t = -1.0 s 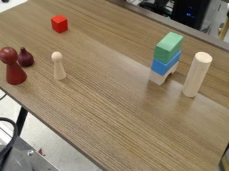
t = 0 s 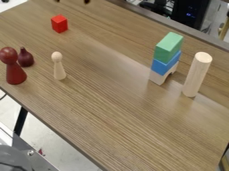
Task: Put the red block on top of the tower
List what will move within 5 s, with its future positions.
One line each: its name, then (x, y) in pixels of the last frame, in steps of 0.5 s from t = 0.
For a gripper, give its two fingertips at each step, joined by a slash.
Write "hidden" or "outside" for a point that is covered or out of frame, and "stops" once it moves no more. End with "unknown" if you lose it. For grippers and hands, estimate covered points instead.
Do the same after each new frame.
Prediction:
robot gripper: (57, 1)/(87, 3) (40, 18)/(66, 17) (43, 23)/(66, 20) (46, 15)/(68, 11) (48, 19)/(68, 14) (51, 25)/(68, 19) (52, 27)/(65, 23) outside outside outside outside

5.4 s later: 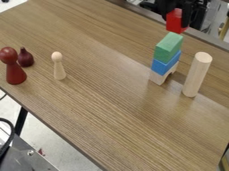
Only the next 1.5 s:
red cube block: (177, 21) (174, 28) (172, 29) (171, 30)
robot gripper: (166, 20)/(184, 27) (163, 26)/(181, 35) (161, 27)/(179, 36) (160, 29)/(178, 37)

